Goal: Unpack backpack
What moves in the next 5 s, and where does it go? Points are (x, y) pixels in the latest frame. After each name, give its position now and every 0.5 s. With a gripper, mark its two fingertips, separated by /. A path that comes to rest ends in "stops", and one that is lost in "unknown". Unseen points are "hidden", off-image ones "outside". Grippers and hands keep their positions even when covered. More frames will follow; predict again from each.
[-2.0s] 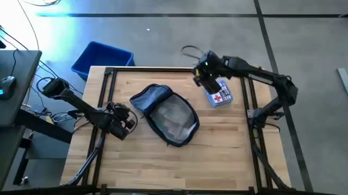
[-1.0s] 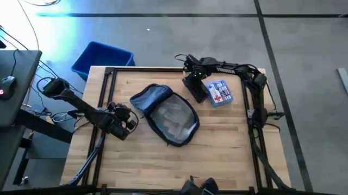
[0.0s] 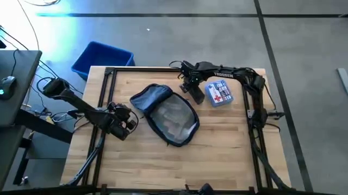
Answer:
black rectangular case: (194, 90) (195, 90) (198, 86) (202, 82) stops
right gripper: (188, 89)/(197, 84) (189, 90)/(198, 86) (192, 87)/(202, 82) (196, 84)/(206, 79) (191, 87)/(200, 82) (186, 100)/(192, 93) (181, 128)/(182, 119) (182, 137)/(183, 128) (183, 141)/(184, 134) (184, 139)/(185, 134) (183, 137)/(184, 134)

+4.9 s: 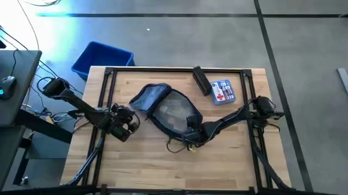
small dark blue backpack: (166, 112) (165, 114) (163, 116) (162, 118) (163, 120) (162, 119) (152, 114) (148, 109) (149, 100) (149, 96) (148, 94)
clear zip bag with supplies: (175, 113) (171, 115) (166, 116) (165, 116) (167, 115) (173, 117) (188, 123) (193, 127) (187, 124) (185, 122) (185, 122)
left gripper: (135, 126)/(132, 129) (140, 129)/(138, 135) (145, 133)/(145, 141) (148, 134)/(149, 142) (148, 131)/(149, 135) (148, 127)/(149, 130) (147, 116)/(147, 119) (149, 99)/(150, 102) (149, 85)/(150, 87) (150, 83)/(151, 88) (156, 82)/(157, 86)
right gripper: (185, 138)/(185, 135) (177, 132)/(178, 130) (169, 127)/(171, 125) (167, 121)/(169, 119) (173, 113)/(174, 111) (184, 112)/(186, 109) (197, 118)/(199, 116) (198, 122)/(200, 119) (192, 127)/(194, 125) (190, 131)/(192, 129) (190, 131)/(192, 129)

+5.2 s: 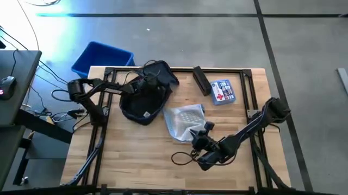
small dark blue backpack: (148, 93) (138, 89) stops
clear zip bag with supplies: (185, 122) (185, 122) (184, 123) (179, 120) (178, 122) (176, 124) (177, 123) (177, 123) (182, 122) (190, 121) (189, 121)
left gripper: (158, 80)/(159, 82) (145, 77)/(146, 80) (147, 88)/(148, 96) (148, 104)/(148, 112) (156, 112)/(155, 118) (163, 120)/(163, 123) (163, 112)/(163, 115) (167, 125)/(167, 129) (171, 128)/(170, 131) (171, 112)/(169, 122) (171, 128)/(169, 138)
right gripper: (190, 131)/(192, 129) (190, 131)/(192, 129) (187, 133)/(190, 131) (169, 136)/(171, 132) (172, 136)/(173, 129) (175, 136)/(175, 127) (176, 138)/(176, 129) (183, 131)/(184, 124) (191, 130)/(192, 126) (185, 139)/(188, 135) (193, 135)/(197, 127)

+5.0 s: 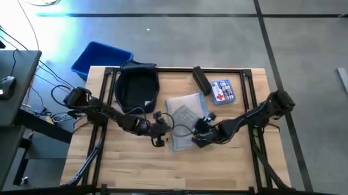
clear zip bag with supplies: (189, 121) (188, 124) (187, 126) (186, 129) (186, 129) (186, 130) (186, 130) (187, 130) (188, 128) (191, 126) (195, 128)
left gripper: (171, 128)/(169, 138) (166, 130)/(164, 138) (162, 132)/(159, 138) (157, 134)/(155, 138) (157, 130)/(155, 137) (158, 127)/(155, 136) (159, 123)/(157, 134) (165, 120)/(164, 128) (171, 115)/(172, 121) (175, 112)/(176, 116) (168, 119)/(169, 125)
right gripper: (193, 135)/(197, 127) (193, 136)/(196, 129) (193, 136)/(196, 131) (193, 137)/(195, 133) (194, 136)/(196, 132) (194, 135)/(196, 130) (195, 134)/(197, 129) (195, 134)/(197, 129) (194, 135)/(196, 130) (190, 134)/(192, 128) (184, 130)/(187, 123)

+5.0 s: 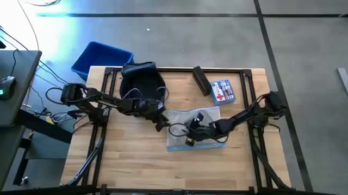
small dark blue backpack: (142, 89) (142, 89) (147, 90) (150, 90) (150, 90) (150, 90) (150, 90) (149, 90) (142, 89) (140, 89) (139, 89)
clear zip bag with supplies: (195, 128) (195, 128) (196, 131) (196, 132) (192, 133) (188, 133) (185, 124) (179, 110) (177, 112) stops
left gripper: (168, 119)/(169, 125) (164, 105)/(165, 113) (172, 109)/(173, 114) (175, 116)/(177, 119) (173, 125)/(174, 128) (171, 135)/(171, 137) (166, 121)/(166, 124) (166, 124)/(166, 127) (165, 128)/(165, 130) (166, 127)/(165, 129) (167, 125)/(166, 128)
right gripper: (184, 130)/(187, 123) (183, 134)/(185, 127) (183, 134)/(185, 127) (183, 135)/(185, 127) (183, 135)/(185, 128) (183, 136)/(185, 128) (179, 132)/(182, 125) (177, 122)/(179, 116) (178, 131)/(180, 125) (177, 139)/(178, 133) (174, 144)/(176, 137)

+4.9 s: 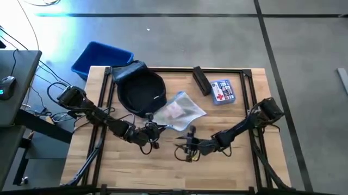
clear zip bag with supplies: (178, 113) (177, 113) (177, 114) (176, 116) (176, 117) (176, 117) (176, 117) (176, 117) (176, 117) (174, 117) (172, 119)
left gripper: (167, 126)/(166, 128) (167, 124)/(166, 127) (168, 131)/(166, 134) (168, 139)/(166, 141) (168, 142)/(166, 144) (167, 142)/(165, 144) (166, 142)/(165, 145) (164, 141)/(163, 144) (162, 140)/(161, 142) (167, 140)/(166, 146) (173, 142)/(173, 150)
right gripper: (175, 145)/(176, 138) (174, 139)/(176, 133) (174, 143)/(175, 137) (173, 147)/(174, 141) (174, 148)/(174, 143) (174, 147)/(175, 142) (175, 146)/(176, 141) (185, 141)/(186, 136) (198, 134)/(199, 129) stops

